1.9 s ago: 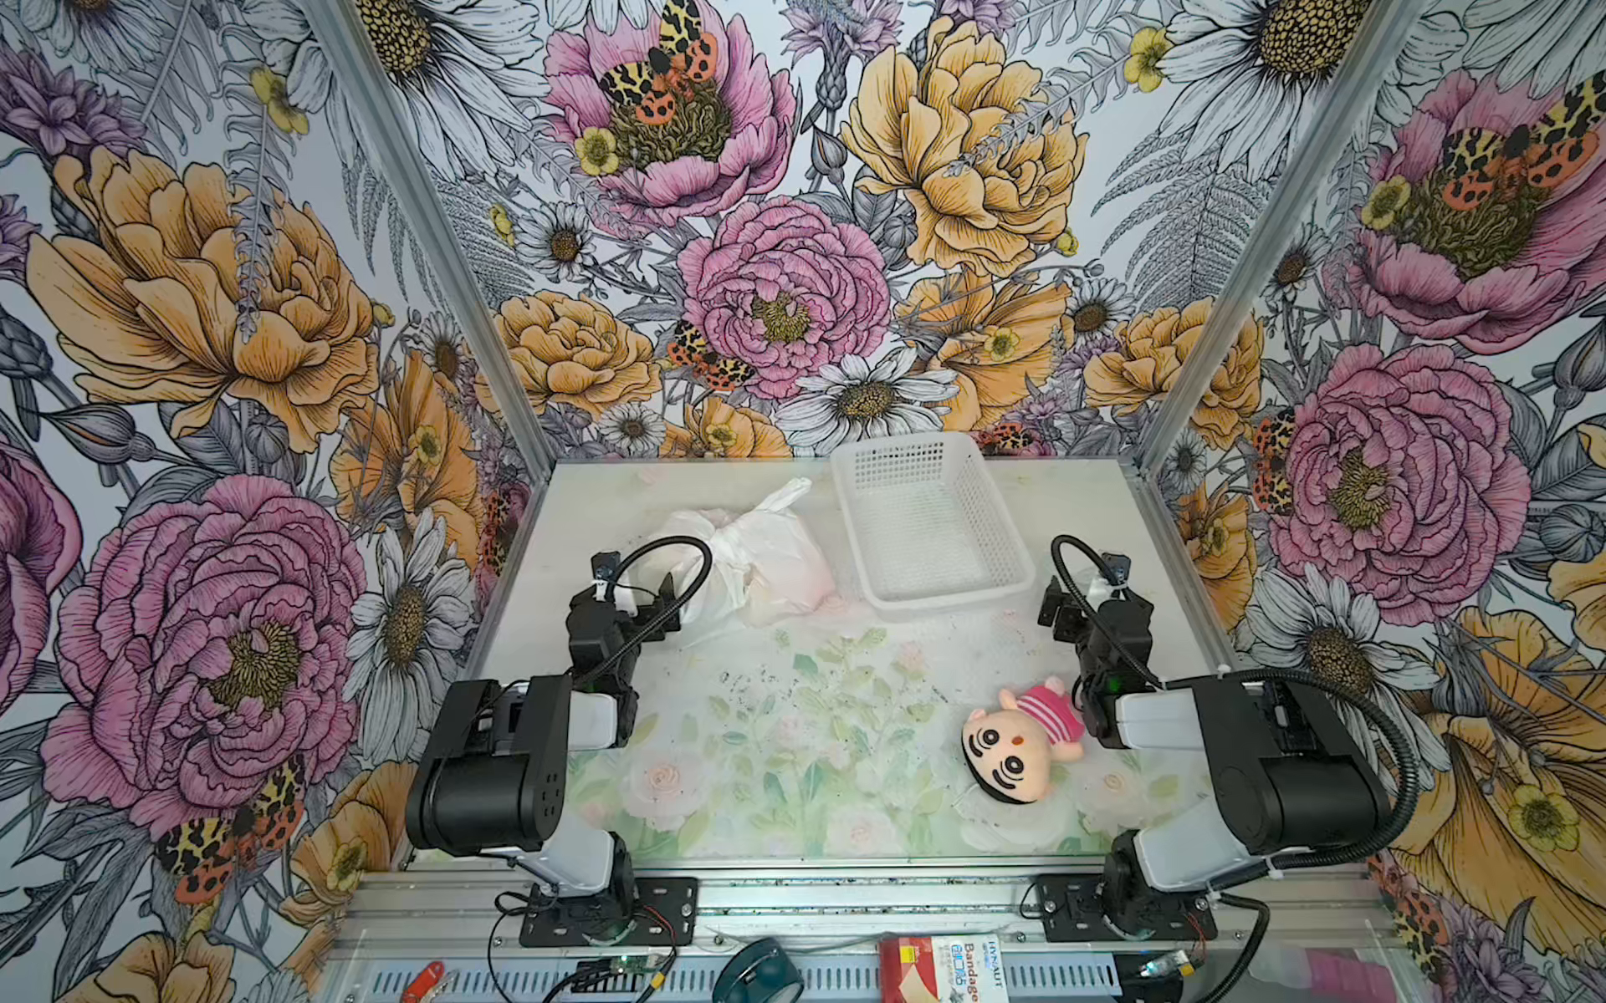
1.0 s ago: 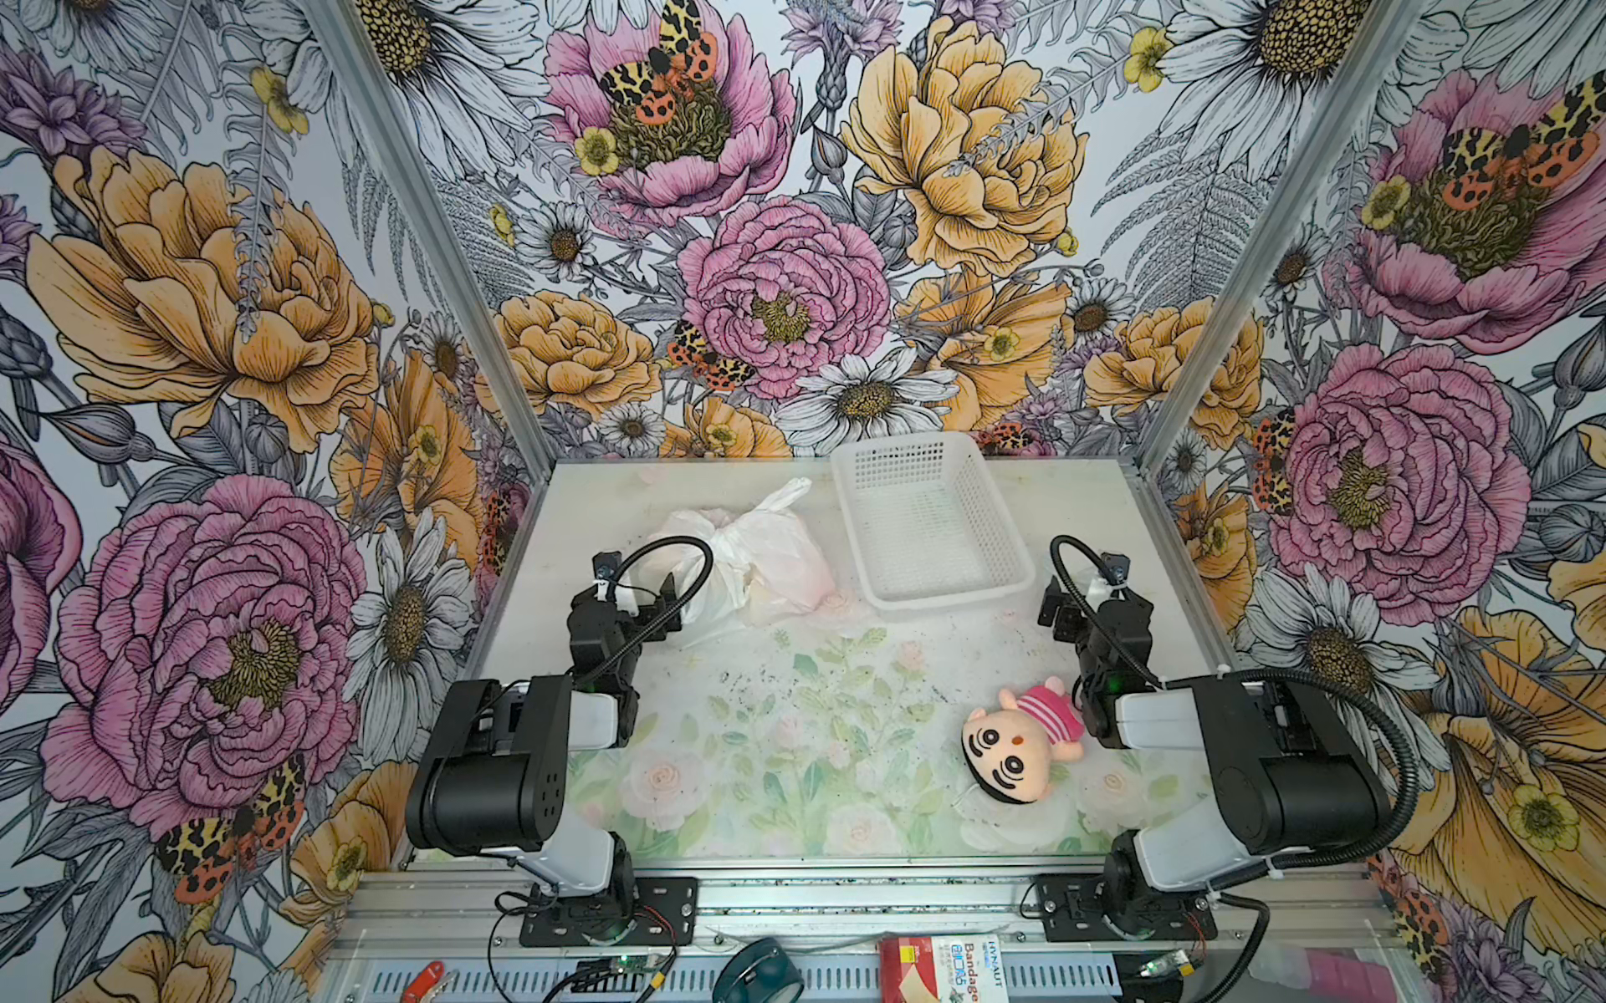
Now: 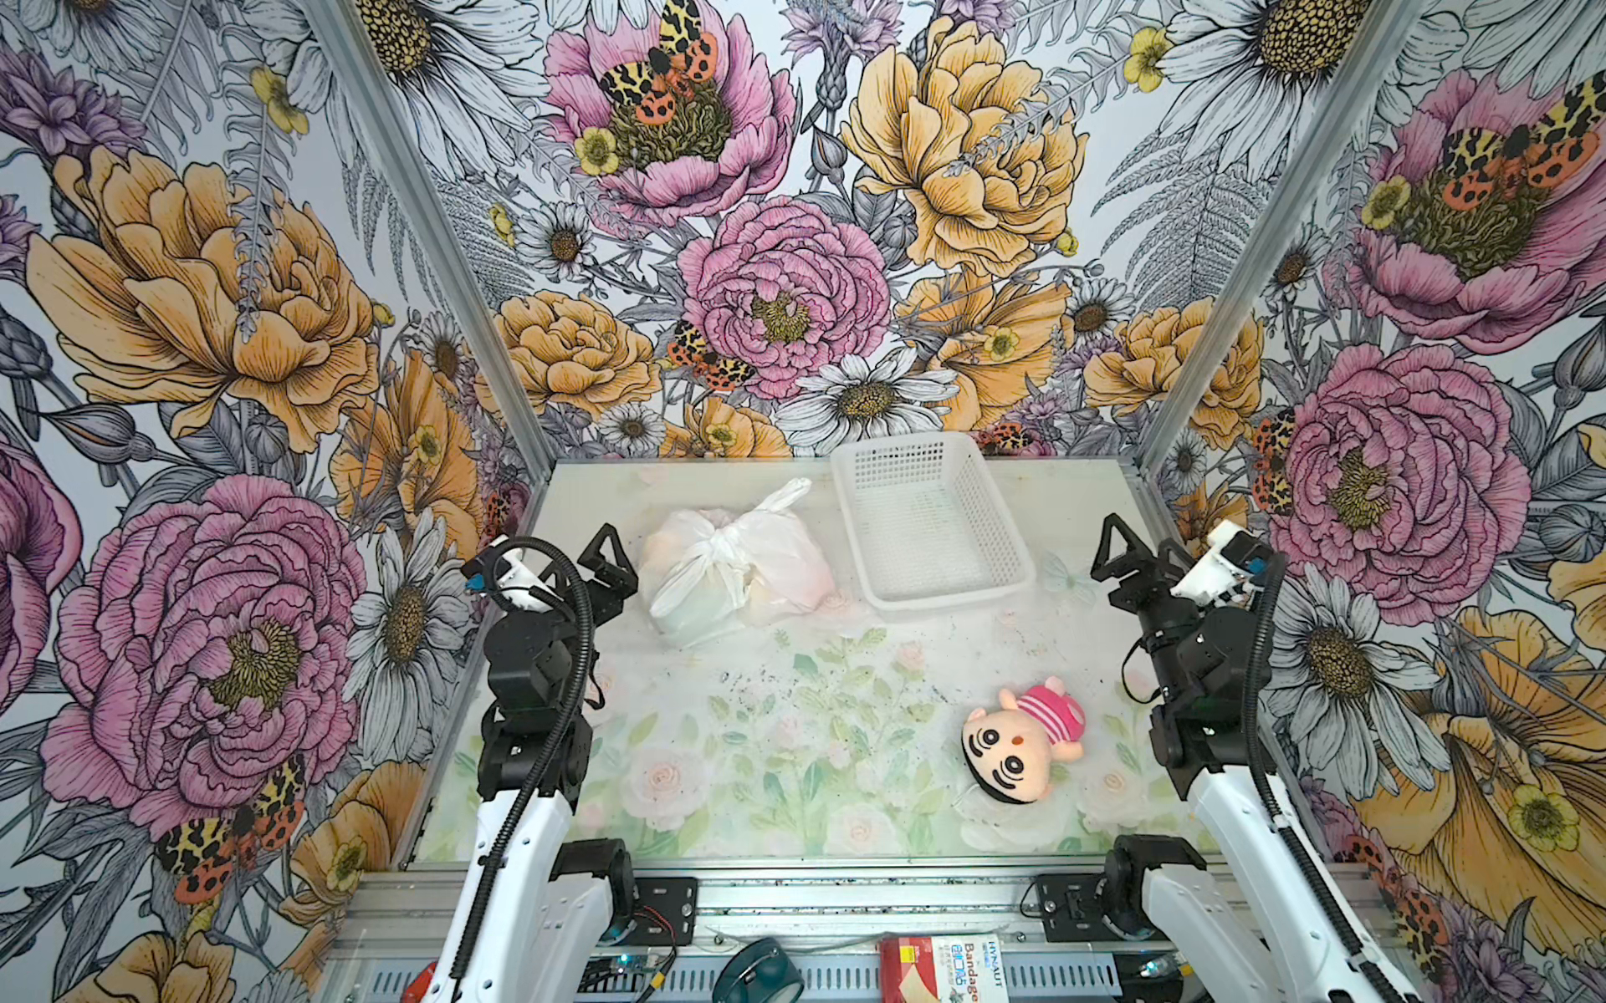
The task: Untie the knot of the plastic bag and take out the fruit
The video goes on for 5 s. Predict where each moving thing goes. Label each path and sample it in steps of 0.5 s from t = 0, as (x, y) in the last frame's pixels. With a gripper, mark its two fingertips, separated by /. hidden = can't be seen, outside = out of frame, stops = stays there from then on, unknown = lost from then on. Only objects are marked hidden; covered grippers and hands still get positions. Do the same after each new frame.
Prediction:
white plastic bag of fruit: (738, 567) (740, 567) (743, 567) (745, 567) (745, 573) (747, 589) (746, 594) (745, 594) (765, 596) (779, 610) (796, 623)
robot's left gripper: (563, 562)/(612, 529) (599, 569)/(638, 531) (651, 578)/(690, 549) (668, 579)/(686, 567) (683, 550)/(683, 550) (666, 565)/(666, 565) (630, 586)/(682, 560) (667, 588)/(678, 582) (718, 560)/(718, 560) (732, 559)/(732, 559) (772, 566)/(772, 566)
robot's right gripper: (1106, 517)/(1157, 540) (1026, 533)/(1073, 543) (1012, 539)/(1060, 549) (1005, 539)/(1053, 548) (1003, 539)/(1050, 548) (961, 547)/(1010, 547) (853, 579)/(903, 558) (831, 596)/(883, 572) (846, 594)/(900, 572) (859, 584)/(915, 564) (862, 583)/(914, 565)

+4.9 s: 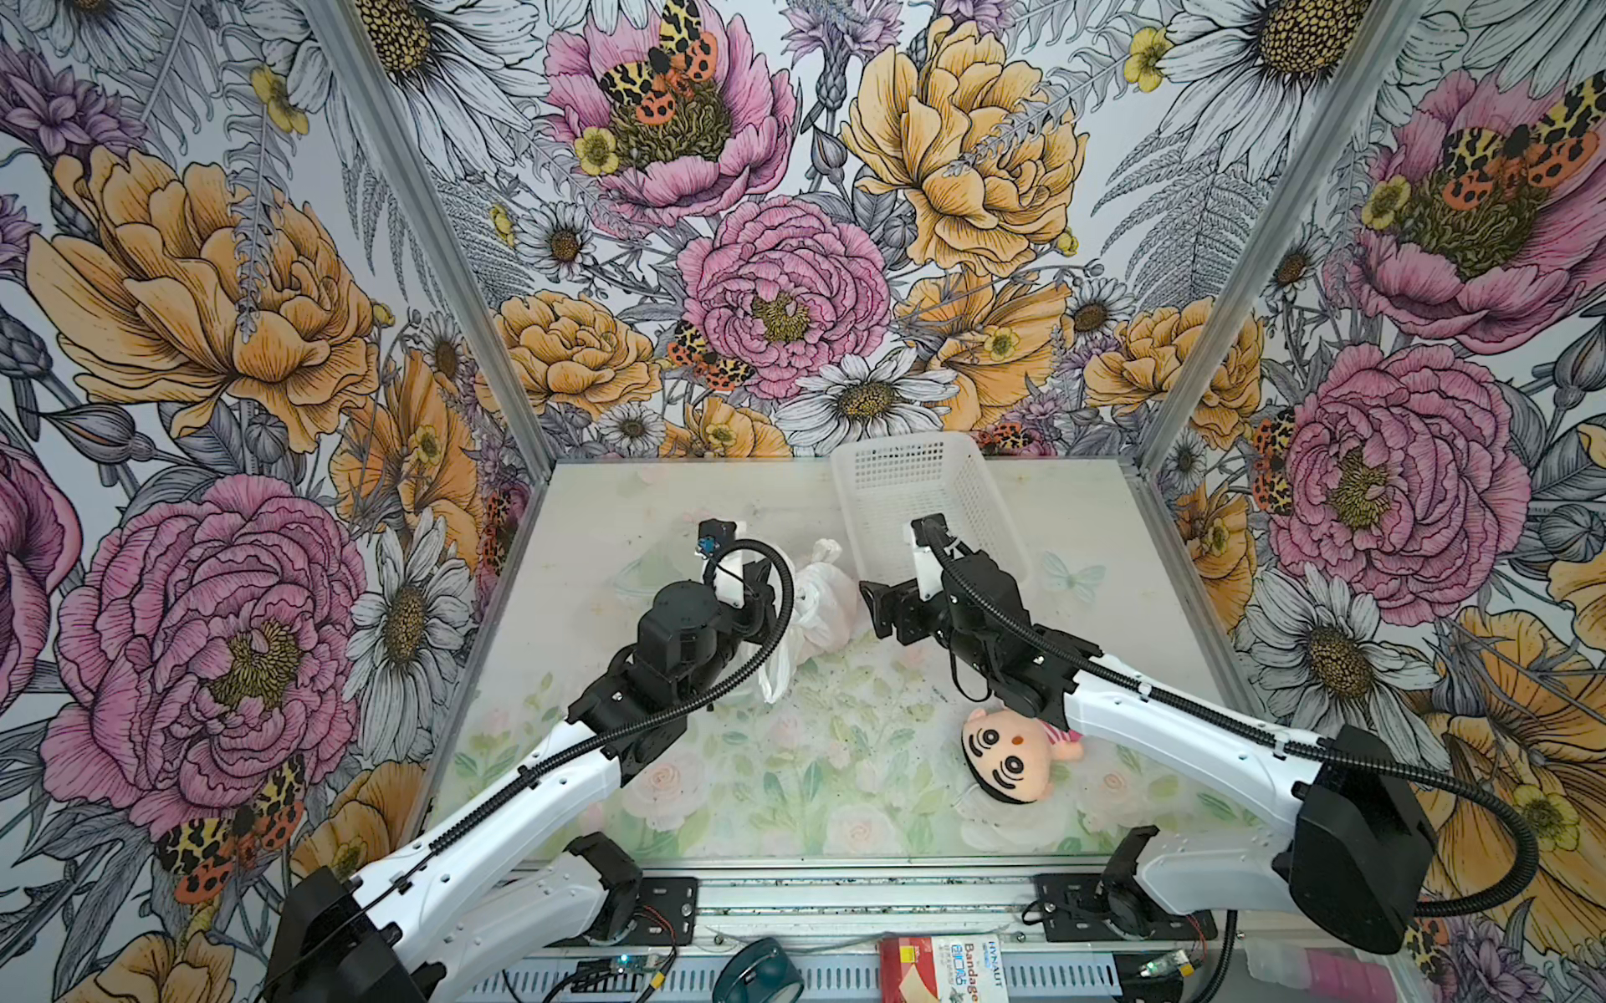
robot's left gripper: (769, 562)/(769, 562) (759, 564)/(759, 564) (762, 562)/(762, 562) (760, 561)/(760, 561) (734, 556)/(734, 556) (698, 556)/(698, 556) (671, 558)/(671, 558) (659, 560)/(659, 560) (644, 569)/(662, 560) (659, 565)/(722, 549) (668, 564)/(730, 549)
robot's right gripper: (862, 585)/(917, 566) (848, 592)/(897, 570) (827, 610)/(871, 589) (838, 593)/(839, 593) (867, 587)/(868, 586) (886, 579)/(887, 579) (910, 583)/(911, 583) (925, 594)/(926, 594) (919, 602)/(920, 603) (868, 591)/(910, 583) (829, 590)/(850, 580)

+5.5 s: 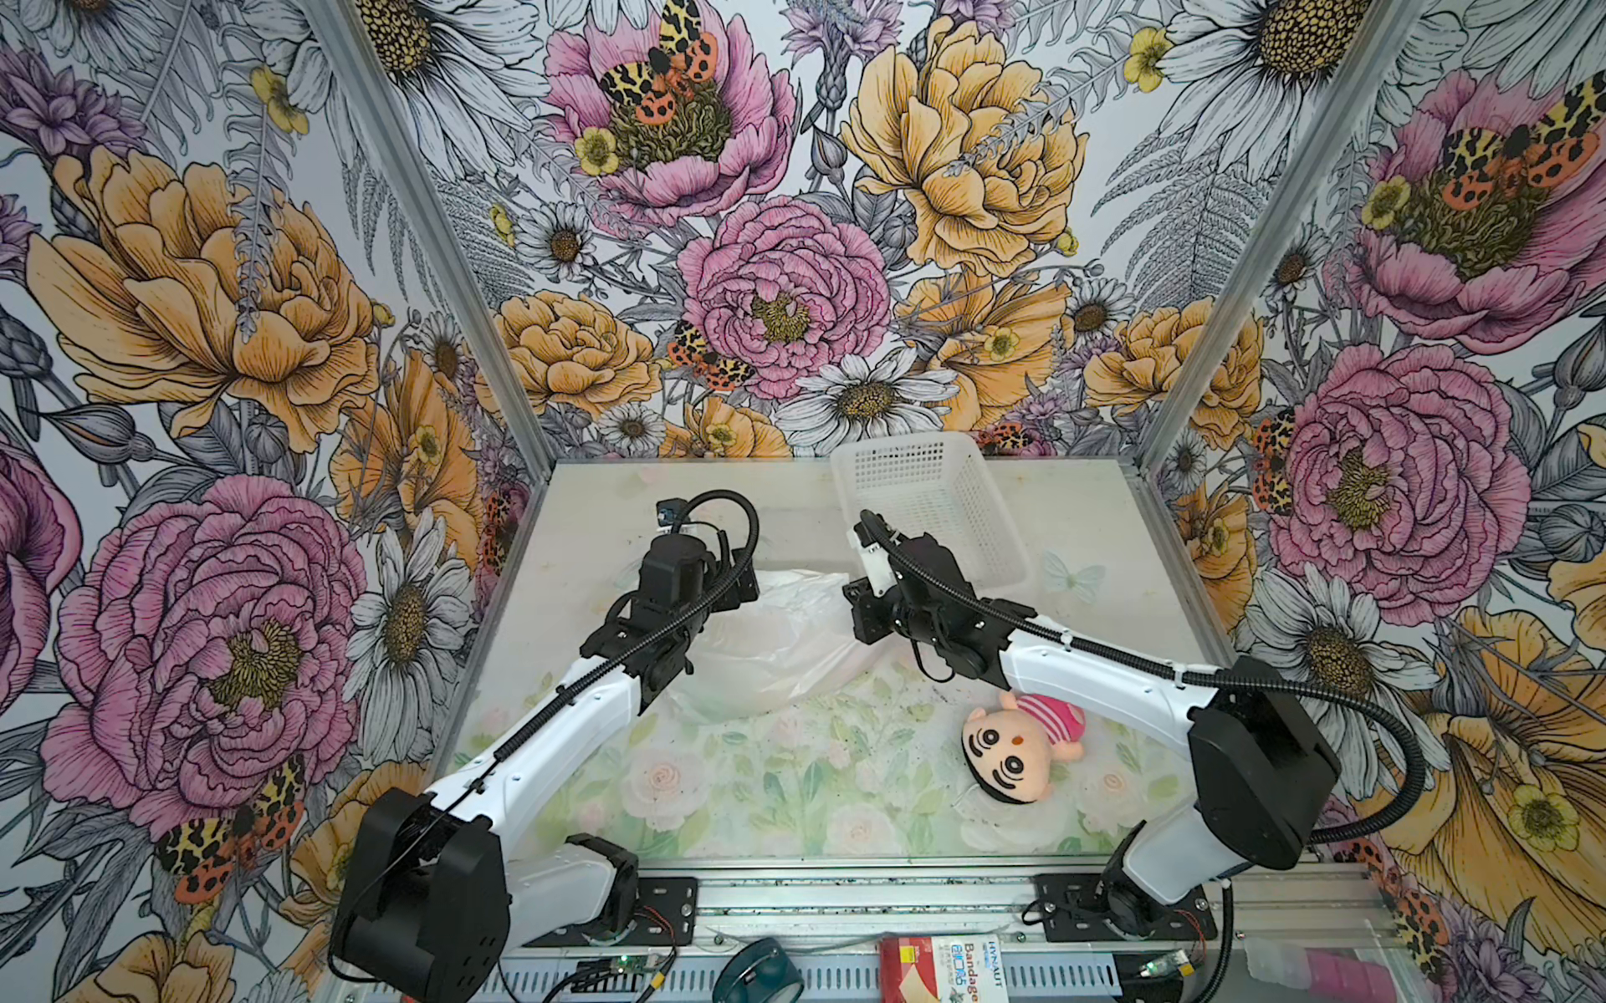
white plastic bag of fruit: (775, 639) (775, 637) (779, 633) (790, 629) (794, 631) (795, 632) (794, 632) (796, 632) stops
robot's left gripper: (687, 563)/(748, 553) (724, 559)/(748, 557) (727, 556)/(727, 556) (696, 552)/(696, 552) (705, 555)/(768, 552) (723, 559)/(784, 560) (717, 568)/(775, 583) (772, 581)/(778, 584) (763, 577)/(763, 577) (753, 586)/(753, 586) (777, 588)/(777, 588)
robot's right gripper: (844, 590)/(845, 590) (859, 584)/(860, 584) (867, 582)/(868, 582) (904, 579)/(905, 579) (909, 579)/(910, 579) (908, 579)/(909, 579) (908, 578)/(909, 578) (907, 579)/(907, 579) (912, 582)/(913, 582) (915, 594)/(916, 594) (891, 558)/(933, 549)

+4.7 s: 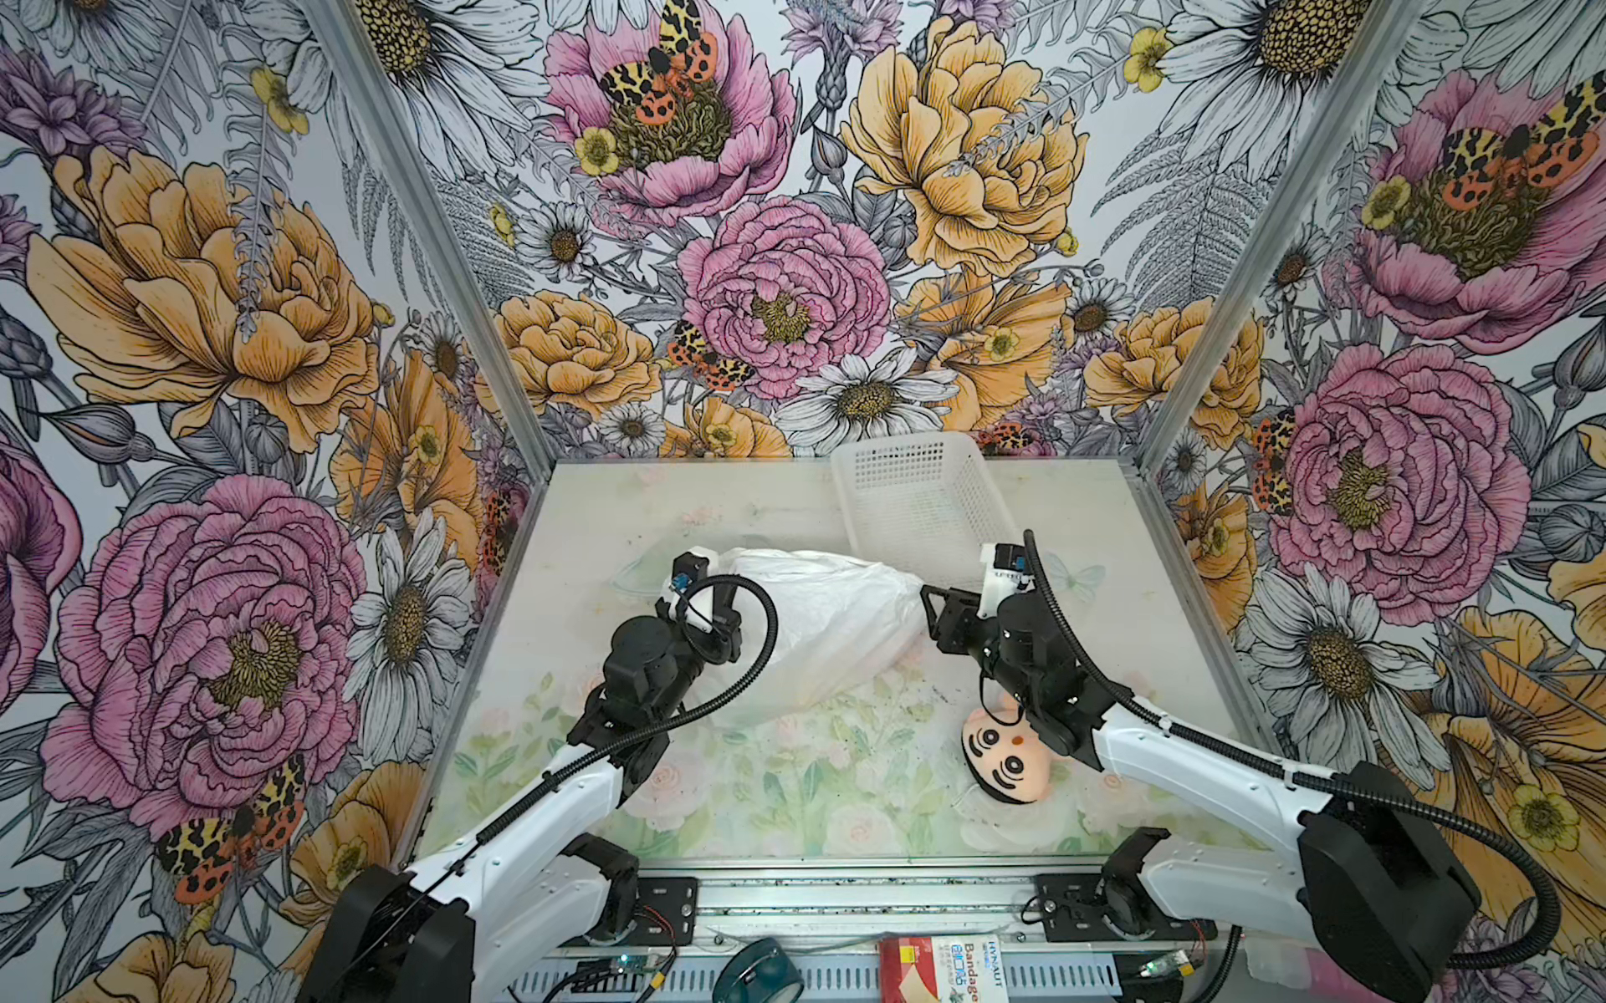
robot's left gripper: (739, 576)/(739, 576) (788, 593)/(788, 593) (783, 592)/(783, 592) (757, 560)/(757, 560) (762, 503)/(762, 503) (720, 593)/(720, 593) (715, 582)/(715, 582) (735, 602)/(735, 602) stops
robot's right gripper: (921, 590)/(945, 594) (870, 542)/(912, 530) (856, 594)/(871, 591) (879, 572)/(880, 572) (886, 573)/(887, 573) (839, 657)/(840, 657) (848, 619)/(899, 597) (801, 615)/(847, 587) (773, 621)/(814, 593) (763, 602)/(803, 578) (778, 608)/(793, 600)

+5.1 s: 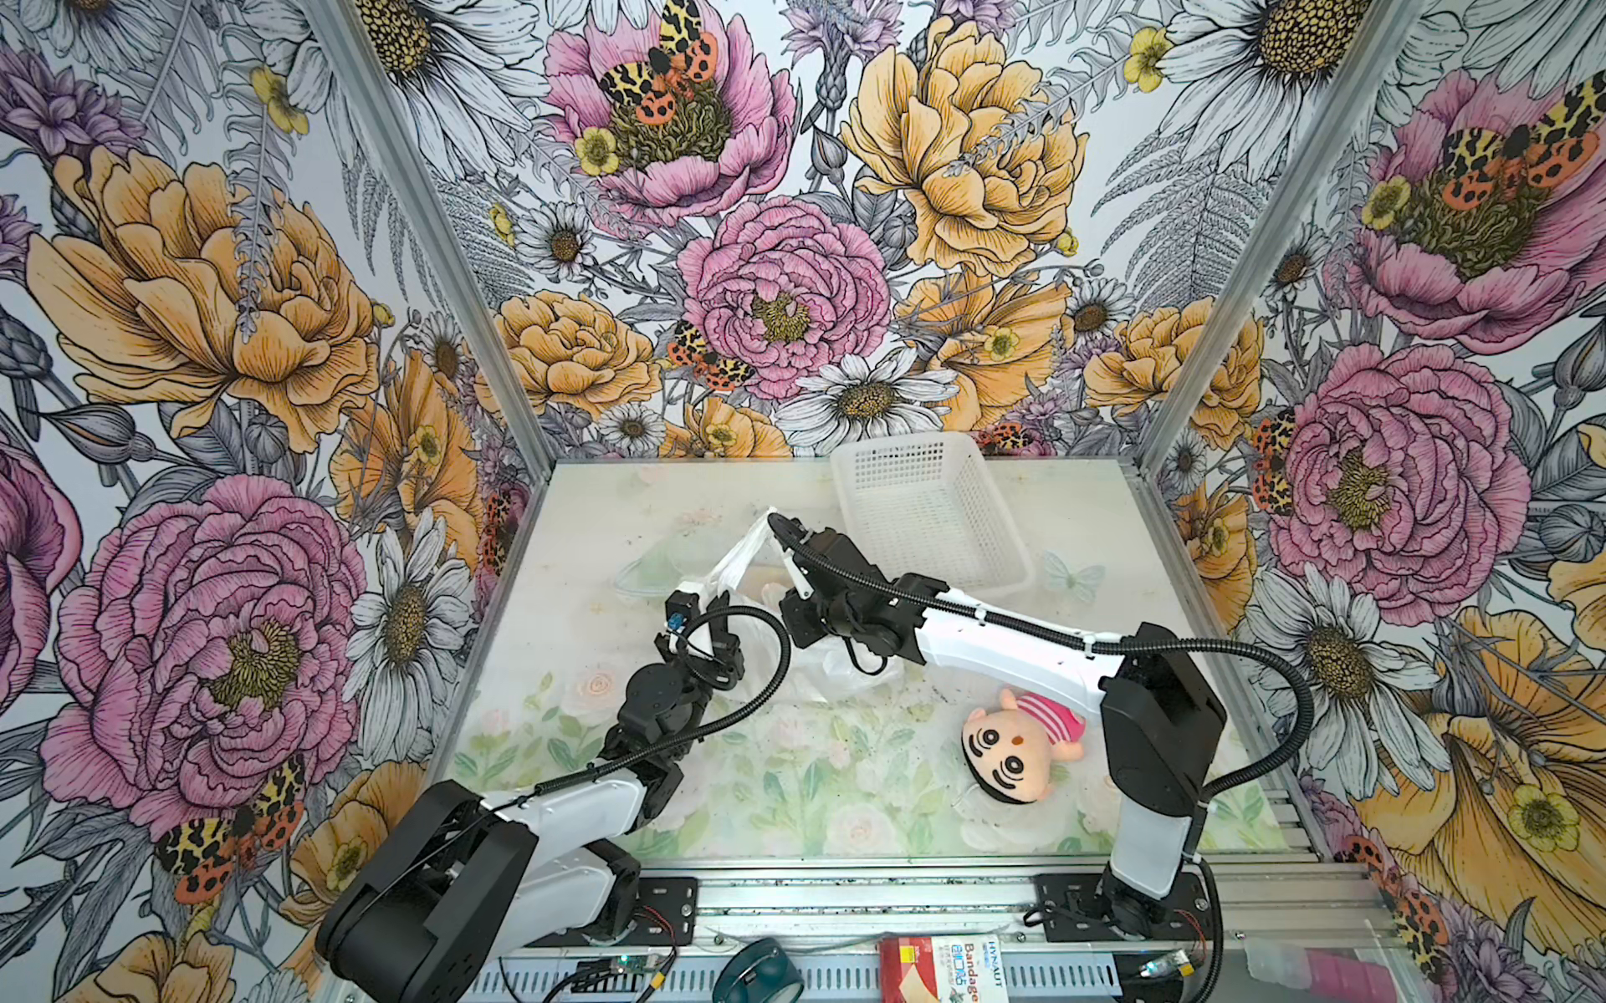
white plastic bag of fruit: (798, 634) (805, 628) (813, 626) (816, 629) (816, 629) (811, 619) (790, 602) (757, 596) (763, 616) (776, 633) (780, 639)
robot's left gripper: (728, 594)/(728, 594) (728, 594)/(728, 594) (687, 568)/(733, 578) (734, 562)/(789, 587) (754, 561)/(768, 567) (719, 544)/(719, 544) (675, 434)/(675, 434) (656, 483)/(656, 483) (647, 527)/(687, 527) (646, 402)/(710, 422) (832, 504)/(851, 546)
robot's right gripper: (786, 602)/(792, 599) (836, 562)/(838, 562) (888, 576)/(890, 576) (879, 577)/(880, 576) (865, 587)/(866, 586) (922, 561)/(924, 561) (895, 454)/(897, 454) (836, 476)/(838, 476) (872, 572)/(873, 571) (898, 610)/(899, 610) (894, 621)/(895, 621)

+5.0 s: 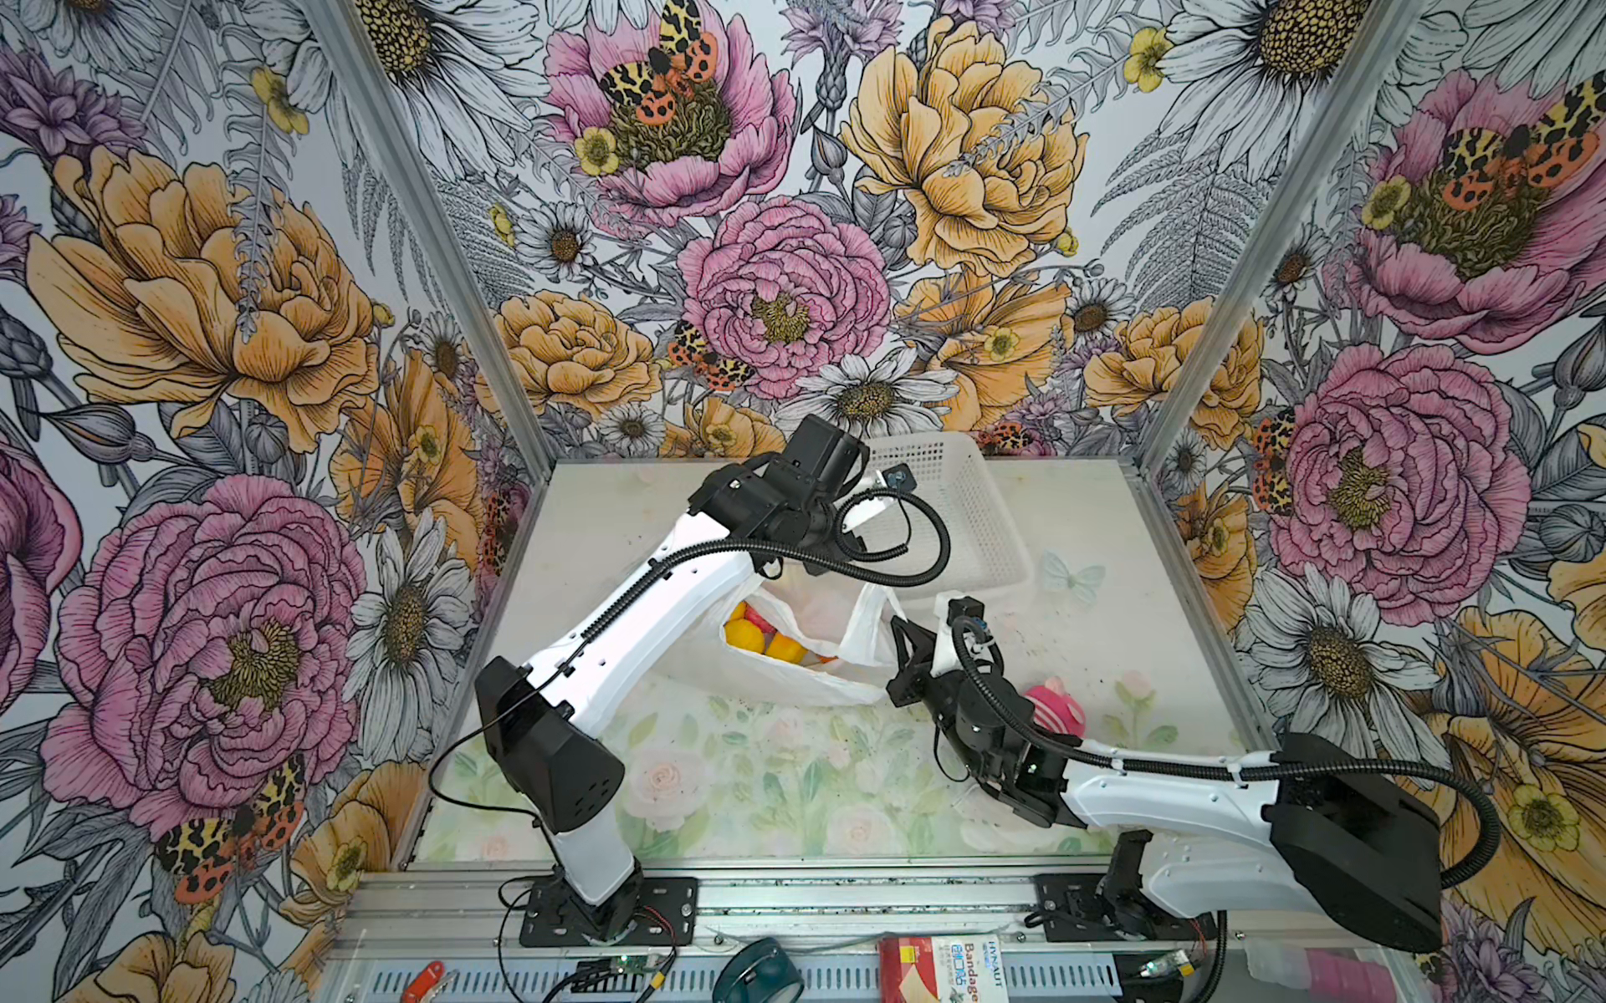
white plastic bag of fruit: (780, 639) (790, 642) (790, 642) (790, 639) (790, 640) (790, 642) (792, 634) (781, 612) (765, 590) stops
robot's left gripper: (832, 504)/(851, 546) (839, 587)/(850, 631) (803, 617)/(814, 659) (790, 562)/(790, 562) (800, 611)/(813, 650) (810, 616)/(822, 657) (789, 575)/(789, 575) (758, 461)/(758, 461) (719, 413)/(719, 413) (734, 501)/(734, 501) (779, 554)/(779, 554)
robot's right gripper: (894, 621)/(895, 621) (919, 616)/(920, 616) (919, 616)/(920, 616) (919, 616)/(920, 615) (919, 615)/(920, 615) (919, 617)/(920, 617) (918, 617)/(919, 616) (888, 619)/(917, 614) (853, 594)/(916, 578) (851, 598)/(915, 576) (856, 610)/(919, 585)

